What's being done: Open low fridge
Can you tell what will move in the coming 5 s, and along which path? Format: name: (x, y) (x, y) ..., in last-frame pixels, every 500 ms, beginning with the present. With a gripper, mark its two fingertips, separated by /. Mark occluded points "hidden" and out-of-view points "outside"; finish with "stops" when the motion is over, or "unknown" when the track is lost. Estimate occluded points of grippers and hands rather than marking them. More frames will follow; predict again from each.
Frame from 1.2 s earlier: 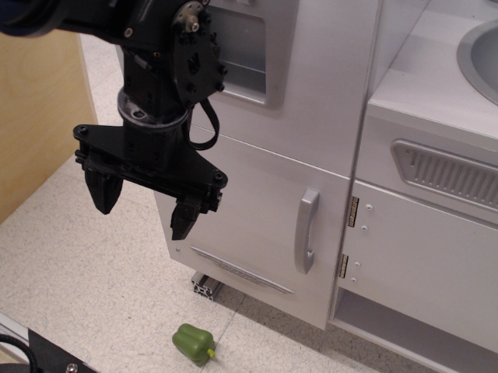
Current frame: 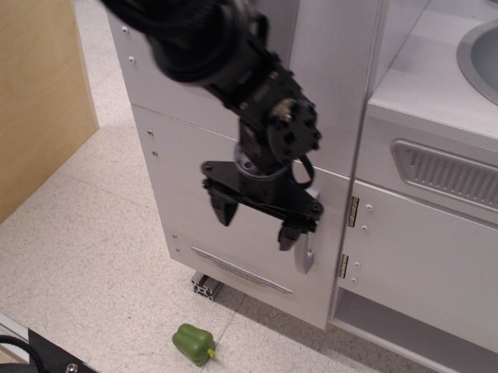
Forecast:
white fridge door with handle: (243, 215) (243, 215) (243, 215) (238, 220) (223, 235) (213, 245) (213, 245) (212, 245) (195, 251) (150, 265) (114, 276)
black robot gripper: (226, 225)/(284, 250) (260, 221)/(312, 244) (273, 225)/(313, 244) (272, 241)/(296, 252) (231, 253)/(256, 266) (171, 215)/(220, 243) (213, 193)/(268, 221) (244, 203)/(297, 227) (226, 232)/(274, 259) (165, 263)/(206, 299) (121, 263)/(160, 301)

